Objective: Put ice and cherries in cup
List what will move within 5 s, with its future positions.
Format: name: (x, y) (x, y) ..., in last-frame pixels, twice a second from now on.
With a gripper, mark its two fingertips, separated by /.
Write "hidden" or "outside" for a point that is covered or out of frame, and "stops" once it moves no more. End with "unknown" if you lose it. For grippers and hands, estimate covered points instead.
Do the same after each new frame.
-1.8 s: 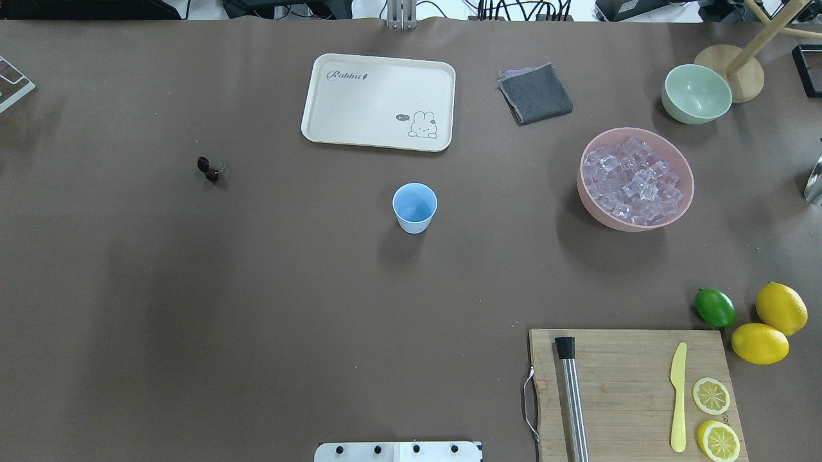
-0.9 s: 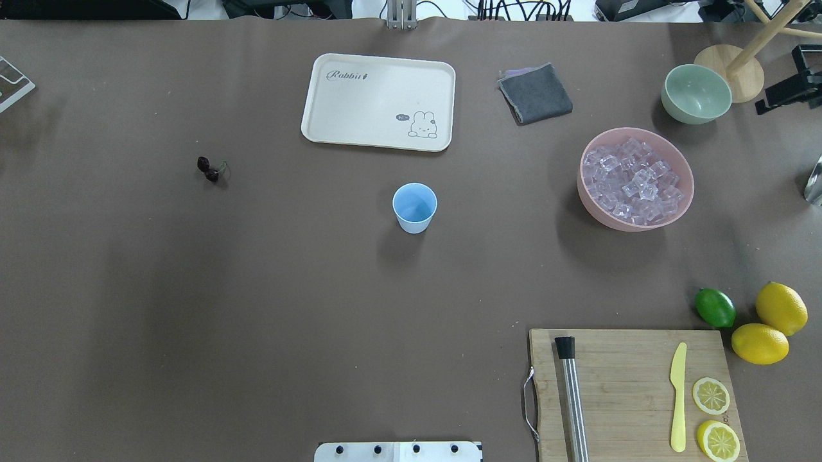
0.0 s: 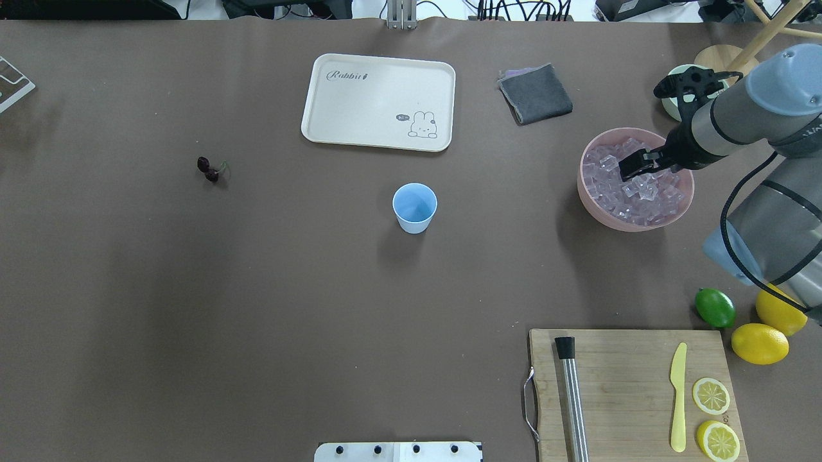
clear ice cube: (627, 185) (627, 185) (627, 185) (627, 185) (627, 185) (627, 184) (627, 182) (616, 161) (575, 149) (485, 150) (425, 184)
robot's right gripper: (623, 176)/(668, 167) (614, 188)/(659, 178) (617, 190)/(662, 179) (617, 191)/(660, 180) (623, 191)/(651, 184) (629, 190)/(644, 186) (628, 189)/(641, 186) (623, 177)/(636, 174) (574, 141)/(589, 139) (474, 143)/(490, 143) (413, 178)/(428, 178)

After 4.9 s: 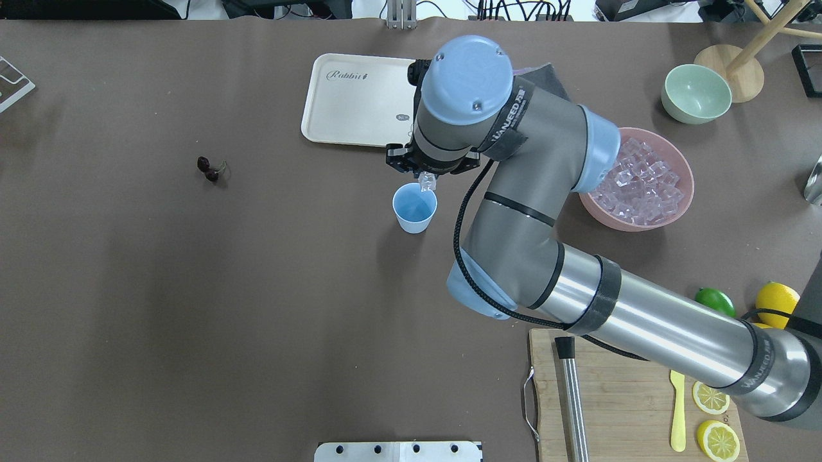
clear ice cube: (426, 182) (421, 192) (416, 203) (412, 212) stops
robot's right gripper: (421, 171)/(436, 172) (409, 190)/(423, 190) (407, 189)/(421, 189) (400, 189)/(430, 188) (427, 156)/(477, 156) (558, 148)/(604, 138) (596, 167)/(636, 153) (608, 176)/(645, 162) (615, 179)/(640, 170) (615, 183)/(633, 176) (617, 172)/(627, 168)

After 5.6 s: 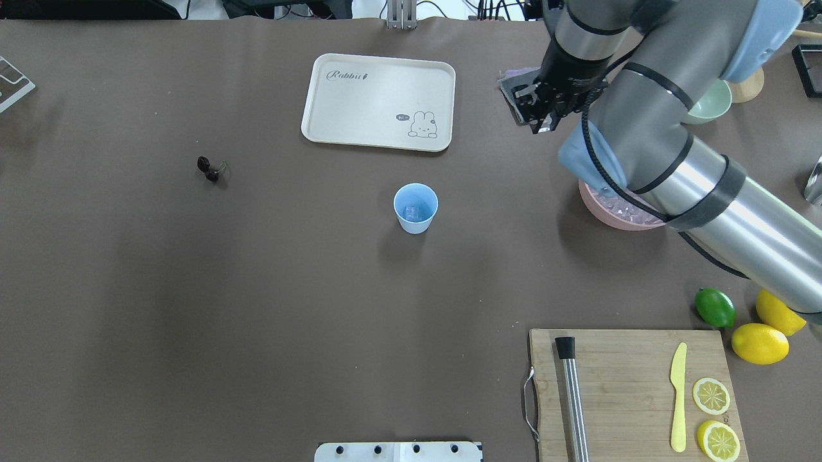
clear ice cube: (545, 123) (447, 163) (429, 186) (421, 203) (421, 212) stops
pair of dark cherries: (211, 169) (211, 169) (211, 169) (211, 169) (211, 169) (211, 169) (211, 169) (211, 170) (213, 174) (217, 177) (278, 170)
robot's left gripper: outside outside outside outside outside/(3, 89) (118, 93)/(159, 113) (181, 127)/(218, 146) (190, 144)/(226, 161) (199, 154)/(231, 168) (213, 163)/(230, 170) (237, 150)/(243, 152)
robot's right gripper: (532, 130)/(545, 128) (430, 174)/(443, 173) (412, 200)/(425, 198) (414, 194)/(430, 192) (405, 182)/(453, 177) (540, 121)/(594, 113) (701, 130)/(749, 110) (749, 146)/(789, 126) (755, 149)/(794, 128) (762, 150)/(801, 131) (764, 151)/(803, 132)

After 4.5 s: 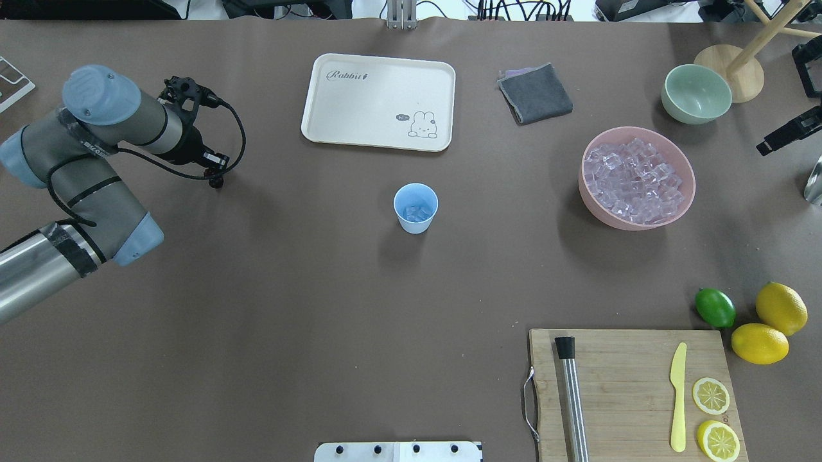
pair of dark cherries: (214, 177) (275, 170) (336, 164) (390, 169) (419, 195) (422, 197) (416, 206) stops
robot's left gripper: (212, 163)/(230, 170) (235, 152)/(241, 154) (315, 123)/(321, 124) (392, 161)/(396, 161) (417, 186)/(421, 187) (418, 182)/(422, 182) (405, 171)/(417, 173) (392, 163)/(422, 167) (257, 131)/(301, 135) (55, 92)/(101, 95) outside
robot's right gripper: (762, 150)/(801, 131) (764, 151)/(802, 132) (765, 153)/(804, 134) (767, 158)/(806, 139) (764, 162)/(801, 145) (772, 170)/(808, 153) (770, 168)/(808, 151) (769, 166)/(806, 149) (771, 168)/(808, 151) (783, 170)/(821, 153) (793, 168)/outside

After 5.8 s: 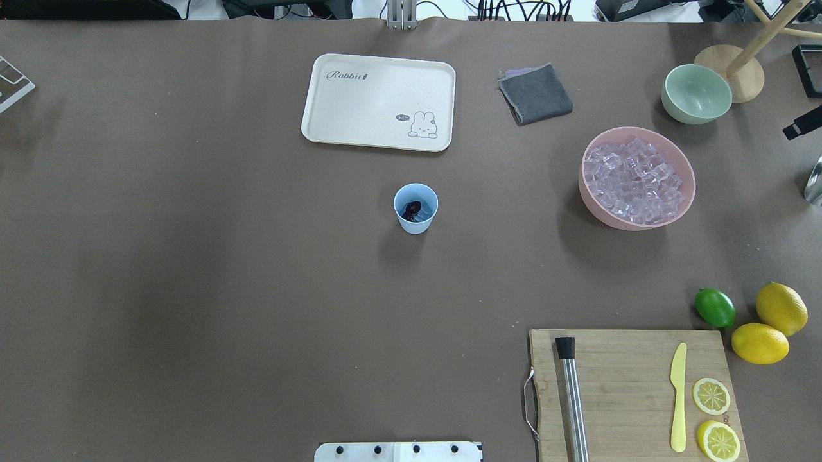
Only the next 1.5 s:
robot's right gripper: (789, 135)/outside (795, 132)/outside outside outside

